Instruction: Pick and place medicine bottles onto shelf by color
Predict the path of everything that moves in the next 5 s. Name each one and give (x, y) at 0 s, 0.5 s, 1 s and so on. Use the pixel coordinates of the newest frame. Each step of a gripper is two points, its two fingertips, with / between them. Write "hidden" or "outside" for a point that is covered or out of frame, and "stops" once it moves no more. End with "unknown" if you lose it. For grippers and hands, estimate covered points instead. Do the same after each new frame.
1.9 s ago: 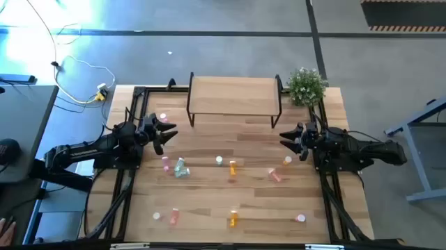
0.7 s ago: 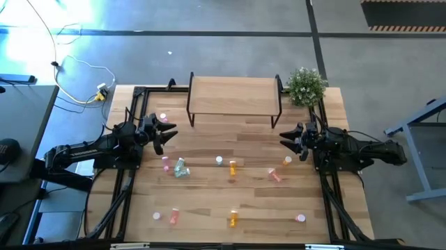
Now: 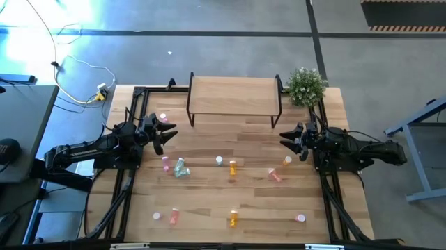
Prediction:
robot's right gripper: (279, 141)/(279, 135) (279, 141)/(279, 135) (279, 141)/(279, 135) (280, 138)/(279, 133) (287, 125)/(285, 122) (301, 115)/(302, 114) (291, 140)/(296, 138) (285, 152)/(292, 149) (284, 156)/(293, 154) (285, 160)/(293, 158) (283, 161)/(292, 159)

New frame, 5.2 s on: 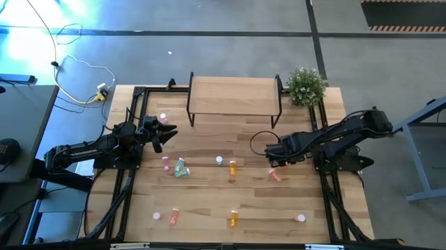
robot's right gripper: (283, 162)/(292, 160) (283, 162)/(292, 160) (285, 161)/(290, 160) (278, 161)/(282, 160) (259, 142)/(263, 141) (258, 93)/(262, 91) (269, 68)/(273, 65) (268, 87)/(271, 84) (266, 88)/(269, 85) stops

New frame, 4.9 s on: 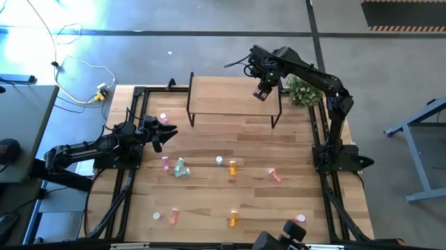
robot's left gripper: (177, 128)/(178, 132) (177, 128)/(178, 132) (177, 128)/(178, 132) (176, 128)/(176, 132) (169, 129)/(170, 133) (164, 115)/(169, 117) (157, 112)/(163, 113) (158, 112)/(165, 113) (159, 114)/(168, 115) stops
robot's right gripper: (264, 91)/(267, 87) (263, 91)/(267, 86) (261, 86)/(265, 81) (254, 75)/(259, 71) (252, 78)/(257, 75) (250, 81)/(255, 77) stops

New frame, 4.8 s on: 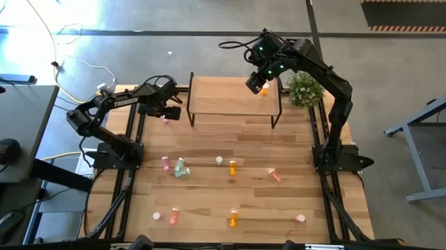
pink medicine bottle: (164, 118) (164, 116) (164, 114) (164, 112) hidden hidden hidden hidden hidden hidden (201, 87)
robot's left gripper: (159, 116)/(167, 117) (162, 116)/(166, 117) (163, 116)/(167, 117) (163, 109)/(168, 111) (166, 92)/(170, 93) (171, 70)/(175, 71) (189, 61)/(193, 63) (197, 73)/(202, 75) (196, 79)/(200, 82) (198, 83)/(202, 86) (200, 83)/(204, 87)

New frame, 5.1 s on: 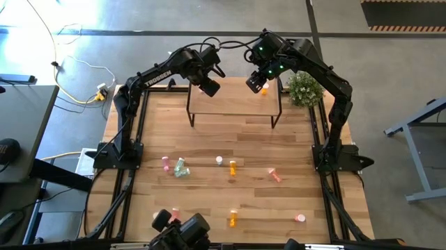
robot's left gripper: (200, 84)/(204, 87) (200, 83)/(206, 88) (200, 80)/(207, 86) (200, 80)/(205, 88) (194, 105)/(198, 113) (187, 121)/(189, 129) (184, 126)/(186, 134) (184, 126)/(186, 134) (182, 125)/(183, 133) stops
robot's right gripper: (252, 81)/(257, 76) (252, 81)/(257, 76) (252, 81)/(257, 76) (251, 94)/(255, 90) (245, 112)/(249, 107) (244, 133)/(248, 128) (231, 157)/(234, 152) (222, 161)/(224, 154) (219, 162)/(221, 153) (219, 165)/(220, 156) (219, 166)/(220, 157)

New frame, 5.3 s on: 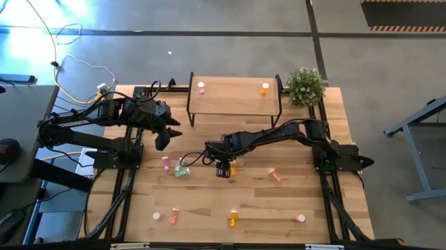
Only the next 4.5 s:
robot's left gripper: (181, 125)/(182, 134) (181, 125)/(182, 133) (181, 125)/(182, 133) (180, 122)/(182, 130) (181, 114)/(184, 122) (180, 108)/(183, 115) stops
robot's right gripper: (219, 165)/(220, 157) (219, 162)/(220, 156) (219, 161)/(220, 157) (217, 149)/(218, 144) (221, 119)/(222, 115) (243, 87)/(246, 83) (251, 87)/(253, 84) (247, 92)/(249, 88) stops

